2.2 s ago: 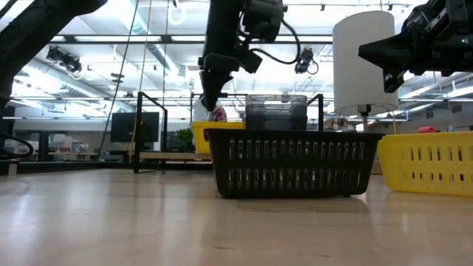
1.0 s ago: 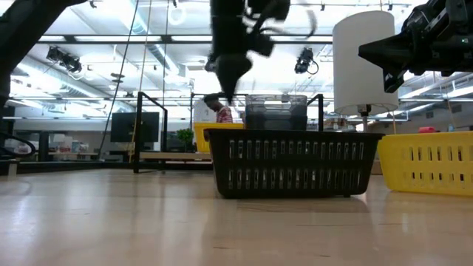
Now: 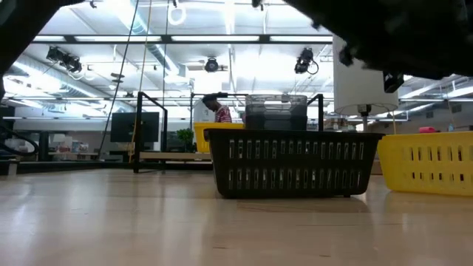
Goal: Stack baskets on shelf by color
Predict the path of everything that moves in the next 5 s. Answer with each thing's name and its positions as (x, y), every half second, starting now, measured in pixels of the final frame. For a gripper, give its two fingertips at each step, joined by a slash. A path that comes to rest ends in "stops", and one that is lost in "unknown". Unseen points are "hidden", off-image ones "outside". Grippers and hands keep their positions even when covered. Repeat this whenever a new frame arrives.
yellow slotted plastic basket: (438, 163) (436, 162) (433, 151) (397, 124) (312, 90) (225, 81) (208, 96) (217, 115) (217, 120) (217, 124) (217, 136)
black slotted plastic basket: (293, 163) (289, 160) (282, 158) (279, 163) stops
robot's left gripper: (448, 76)/outside (426, 134)/(448, 142) (417, 155)/(422, 157) (442, 64)/(443, 63) (296, 68)/(296, 68) (216, 66)/(216, 66) (202, 86)/(202, 87) (212, 108)/(212, 108) (211, 99)/(211, 99) (213, 116)/(214, 116) (214, 118)/(218, 120)

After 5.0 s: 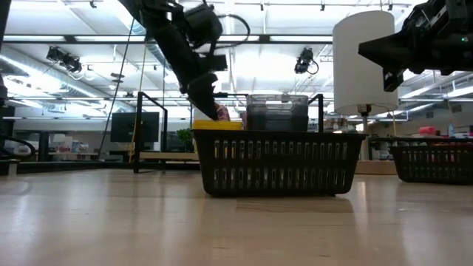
robot's left gripper: (214, 118)/(218, 120) (213, 135)/(213, 136) (212, 133)/(212, 136) (227, 102)/(229, 106) (209, 61)/(211, 57) (169, 35)/(168, 33) (141, 31)/(140, 30) (124, 32)/(123, 31) (113, 39)/(113, 39) stops
robot's right gripper: (356, 48)/(355, 50) (356, 48)/(355, 50) (356, 48)/(355, 50) (356, 48)/(355, 50) (356, 48)/(355, 50) (356, 50)/(355, 52) (356, 47)/(355, 49) (364, 11)/(363, 14) (323, 54)/(323, 57) (362, 115)/(364, 116) (408, 142)/(410, 140)

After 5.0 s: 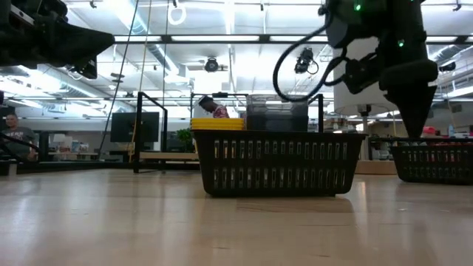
black slotted plastic basket: (279, 163) (279, 163) (279, 163) (279, 163) (279, 163) (279, 163) (279, 163) (285, 163) (299, 163) (305, 163) (305, 163)
black slotted plastic basket: (442, 163) (435, 154) (427, 146) (406, 122) (338, 51) (292, 36) (277, 66) (300, 88) (307, 112) (306, 139) (305, 155)
robot's right gripper: (408, 142)/(410, 140) (402, 164)/(403, 160) (402, 176)/(402, 175) (369, 127)/(369, 127) outside outside (192, 35)/(192, 35) (213, 91)/(214, 91) (217, 105)/(226, 106) (202, 86)/(224, 92) (82, 8)/(102, 27)

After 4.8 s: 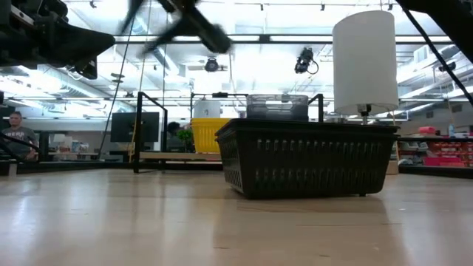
robot's left gripper: (115, 41)/(113, 40) (115, 42)/(113, 40) (116, 45)/(113, 43) (115, 44)/(114, 42) (115, 44)/(114, 43) (115, 44)/(114, 43) (116, 44)/(114, 42) (116, 46)/(114, 42) (111, 14)/(111, 13) outside outside
robot's right gripper: (119, 38)/(137, 54) outside/(33, 17) outside/(15, 38) (144, 7)/(157, 16) outside outside (270, 7)/(271, 16) (321, 16)/(317, 27) (370, 9)/(360, 21) (390, 16)/(378, 28) (381, 22)/(372, 34)

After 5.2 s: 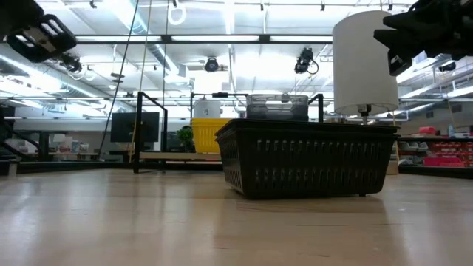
black slotted plastic basket: (305, 163) (305, 163) (305, 163) (305, 163) (305, 163) (305, 163) (305, 163) (305, 163) (303, 164) (298, 164) (291, 164)
black slotted plastic basket: (305, 155) (305, 155) (305, 155) (305, 155) (305, 155) (305, 155) (305, 155) (305, 155) (303, 155) (298, 156) (291, 155)
black slotted plastic basket: hidden hidden hidden hidden hidden hidden (85, 38) (255, 27) (290, 58) (286, 101) (287, 129)
robot's left gripper: outside outside outside outside outside outside (103, 85)/(103, 85) (257, 52)/(257, 52) (273, 97)/(273, 97) (244, 131)/(244, 130) (247, 106)/(245, 96)

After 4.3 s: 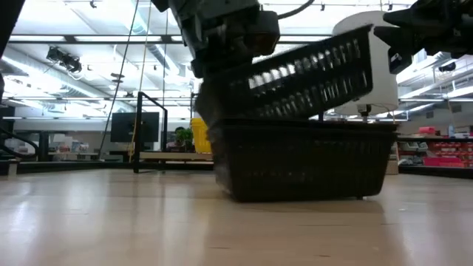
black slotted plastic basket: (300, 164) (294, 164) (287, 164) (260, 158) (232, 152) (183, 114) (148, 106) (142, 119) (153, 121) (161, 124) (164, 139)
black slotted plastic basket: (300, 156) (294, 156) (287, 155) (260, 150) (233, 145) (184, 107) (148, 102) (142, 116) (153, 118) (161, 121) (164, 137)
black slotted plastic basket: (286, 90) (287, 118) (287, 146) (260, 142) (233, 138) (184, 101) (148, 97) (142, 112) (153, 115) (161, 118) (164, 134)
robot's left gripper: (255, 127)/(255, 126) (240, 131)/(242, 124) (237, 90)/(210, 85) (220, 131)/(165, 143) (199, 166)/(182, 172) (147, 106)/(145, 106) (122, 112)/(121, 112) (136, 121)/(135, 121) (150, 123)/(150, 123) (161, 124)/(160, 124) (166, 138)/(164, 139)

